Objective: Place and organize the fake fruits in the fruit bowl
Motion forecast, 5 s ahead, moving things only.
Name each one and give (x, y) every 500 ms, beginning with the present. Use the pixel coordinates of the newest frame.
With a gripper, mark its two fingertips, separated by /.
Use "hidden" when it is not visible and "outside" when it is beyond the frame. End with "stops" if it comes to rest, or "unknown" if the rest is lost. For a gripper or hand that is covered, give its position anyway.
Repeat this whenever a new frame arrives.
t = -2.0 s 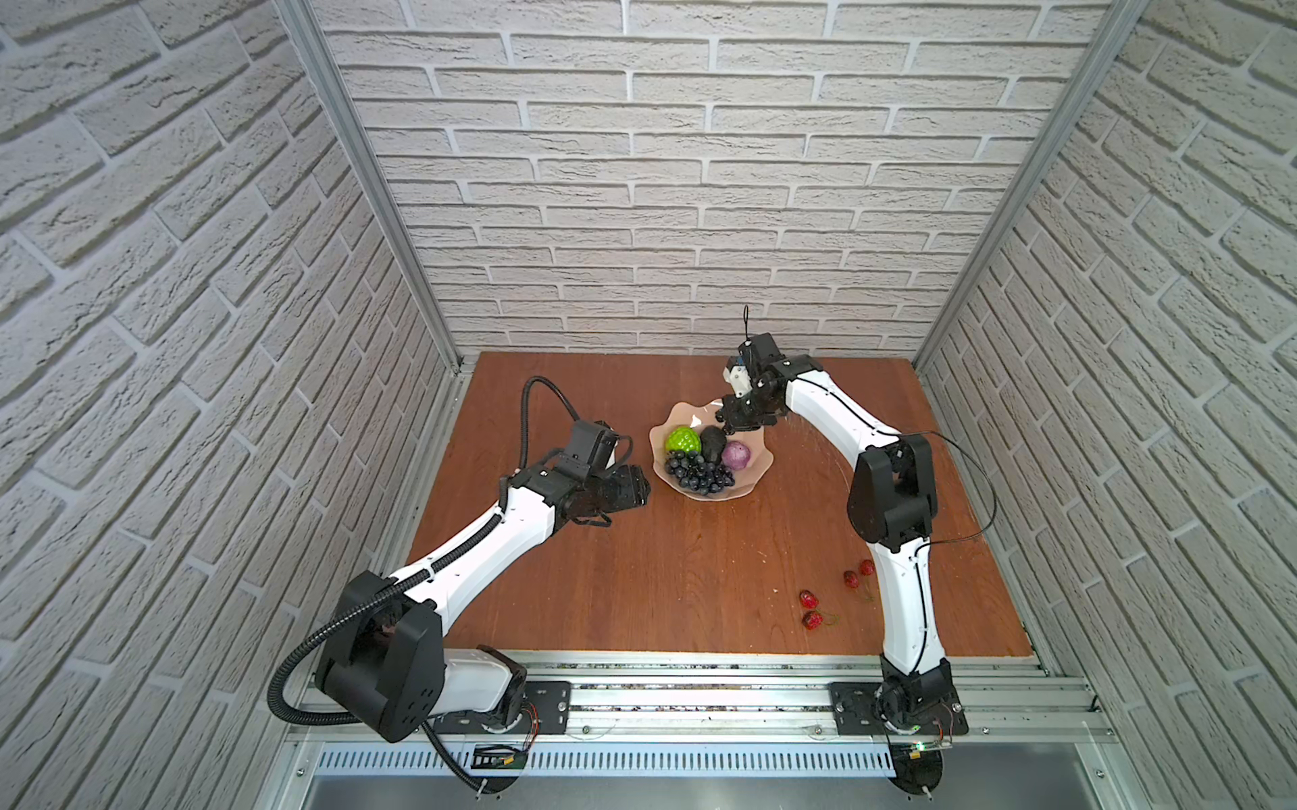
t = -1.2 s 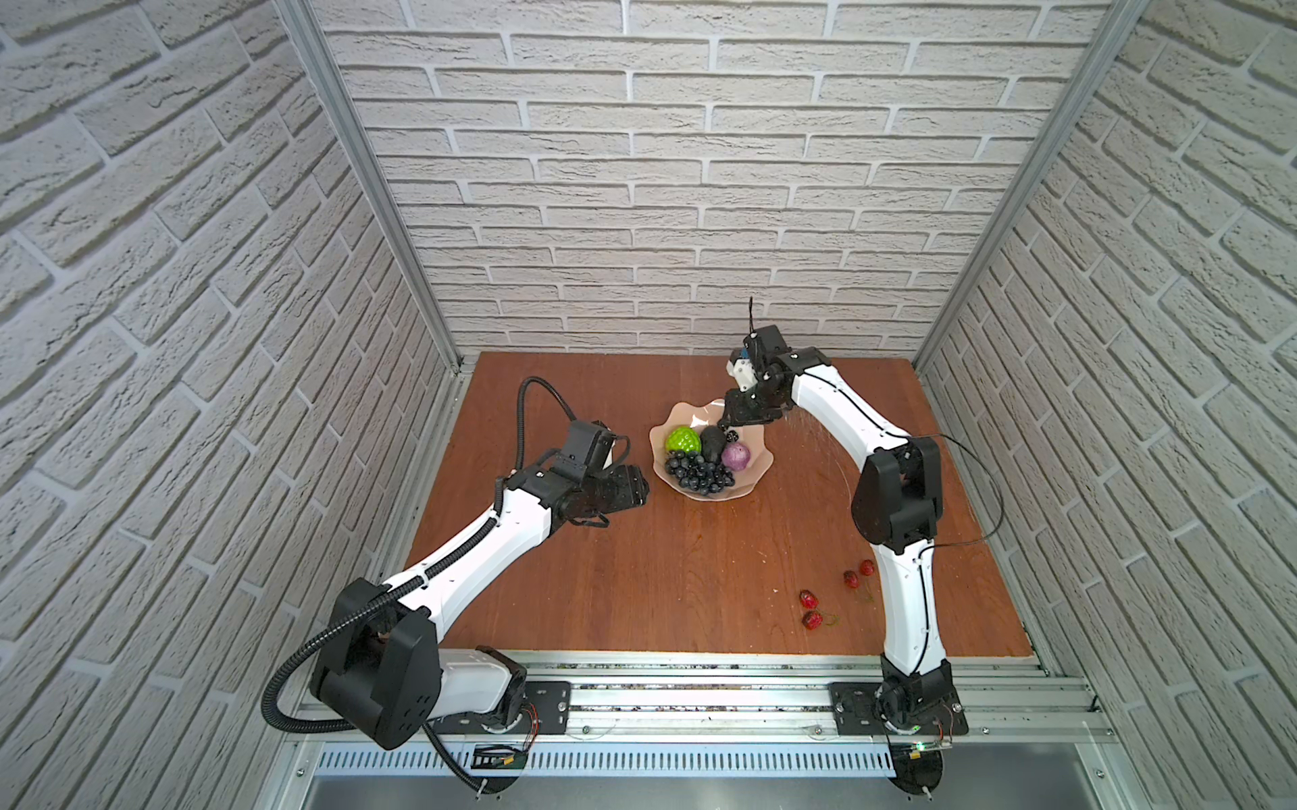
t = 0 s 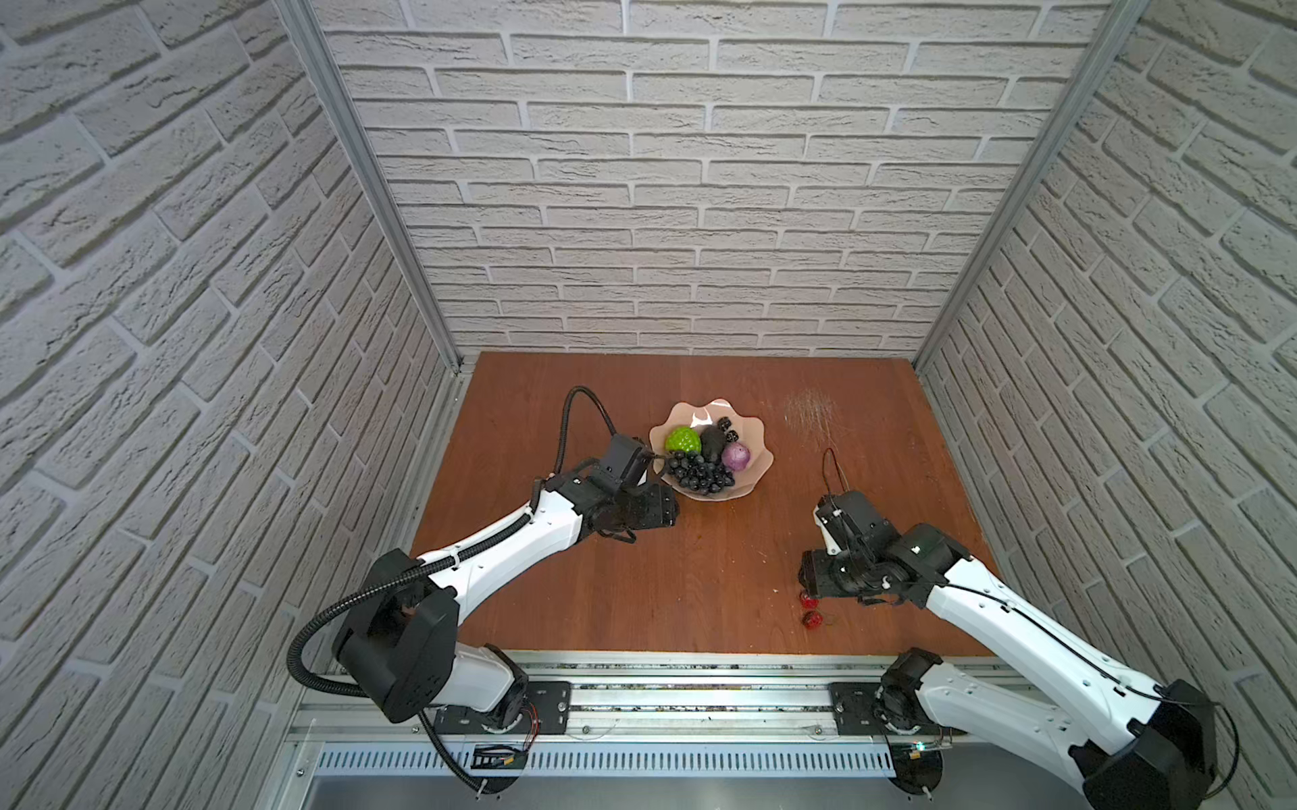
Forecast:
red cherry pair: (811, 610) (811, 610) (811, 610) (811, 610) (807, 610) (809, 601) (819, 581) (790, 464) (742, 423) (735, 426) (738, 435)
robot's right gripper: (801, 579)/(831, 579) (811, 602)/(846, 615) (816, 619)/(845, 644) (813, 609)/(834, 633) (815, 609)/(825, 621) (821, 610)/(822, 611) (827, 571)/(828, 572) (796, 451)/(796, 452) (740, 407)/(740, 407) (741, 412)/(741, 412) (742, 427)/(743, 427)

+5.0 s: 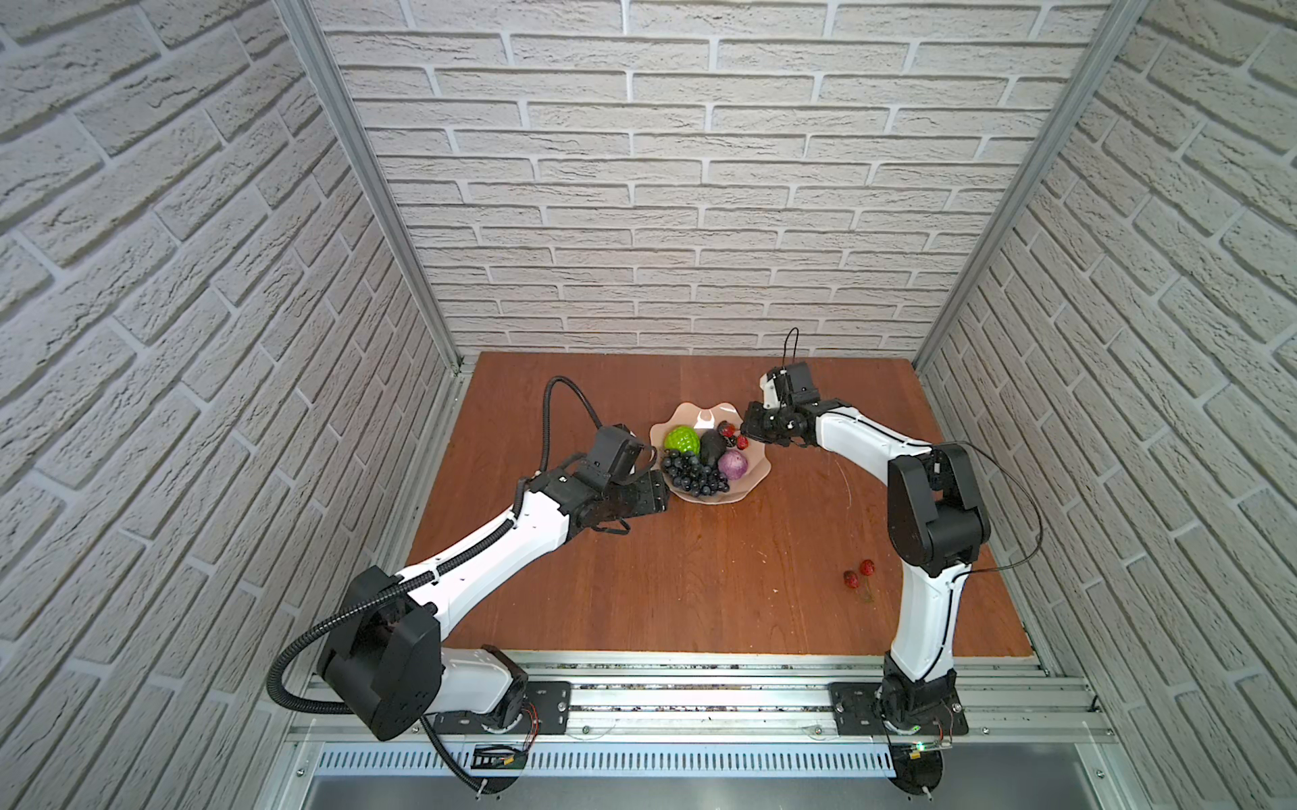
red cherry pair: (859, 575) (859, 575) (859, 575) (859, 575) (859, 575) (859, 575) (859, 574) (858, 572) (855, 569) (863, 565) (852, 533)
robot's right gripper: (742, 427)/(743, 427) (739, 426)/(751, 430) (752, 412)/(768, 414) (808, 485)/(835, 489) (857, 554)/(883, 572) (863, 580)/(881, 599) (862, 587)/(876, 605) (856, 588)/(870, 606) (857, 581)/(867, 591) (861, 580)/(862, 581) (856, 549)/(857, 549)

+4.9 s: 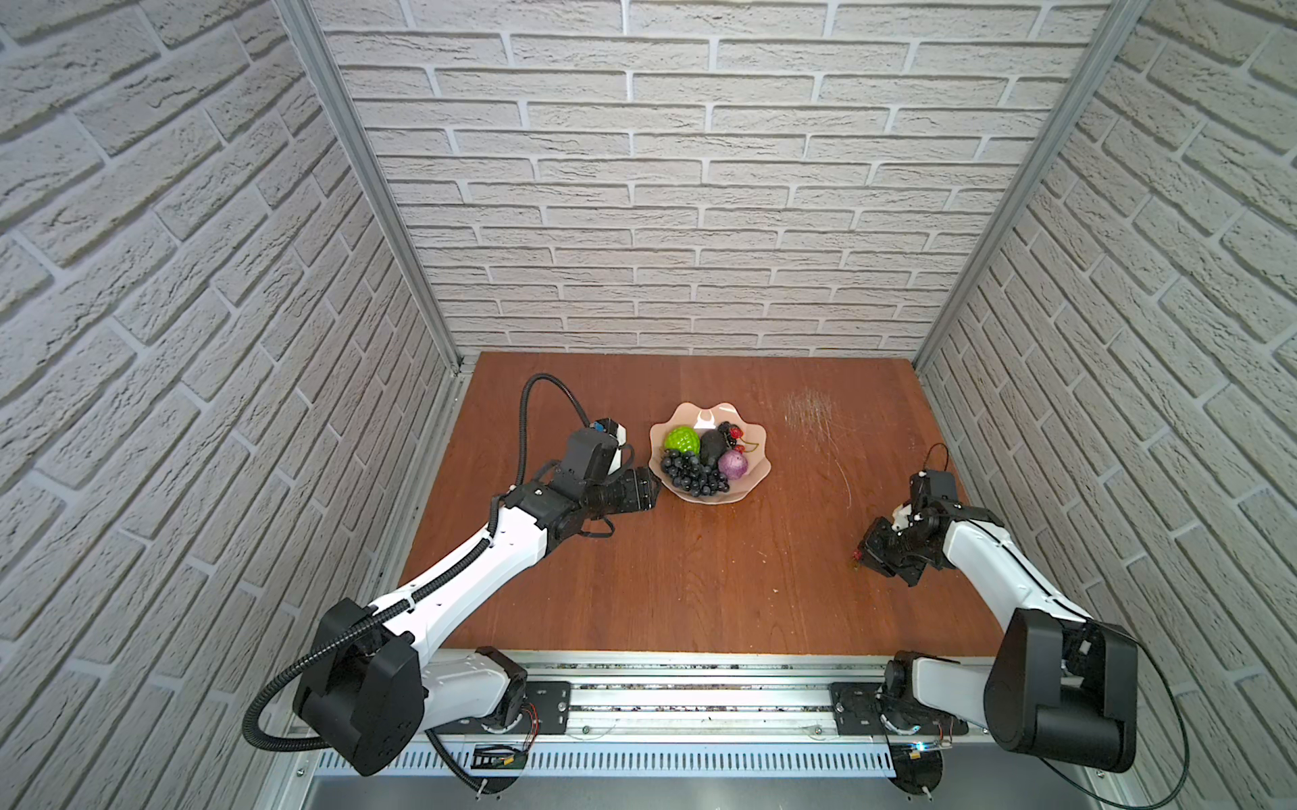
red cherry pair: (865, 547) (798, 477) (741, 433) (730, 437) stops
robot's right gripper: (859, 560)/(860, 560) (818, 484)/(818, 484) (731, 432)/(731, 432) (727, 442)/(727, 443) (728, 446)/(734, 451) (740, 429)/(752, 436) (836, 484)/(856, 494) (898, 540)/(919, 563) (920, 558)/(942, 589) (912, 565)/(931, 593) (906, 560)/(919, 580)

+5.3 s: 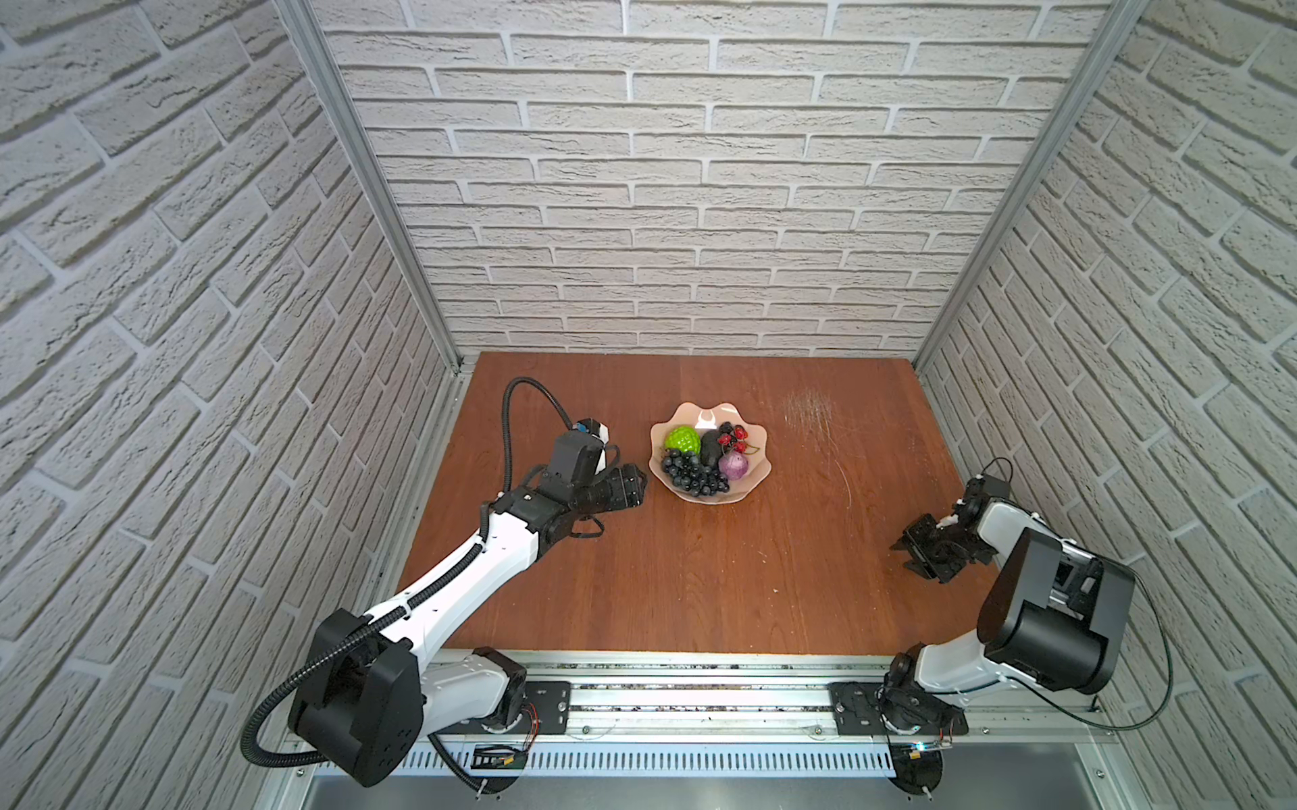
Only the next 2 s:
robot's left gripper: (609, 486)/(644, 479) (607, 485)/(642, 477) (556, 450)/(601, 433) (508, 459)/(557, 455) (503, 476)/(551, 473)
robot's right gripper: (891, 549)/(902, 563) (873, 518)/(883, 528) (817, 425)/(835, 429) (805, 423)/(855, 413) (822, 474)/(870, 472)

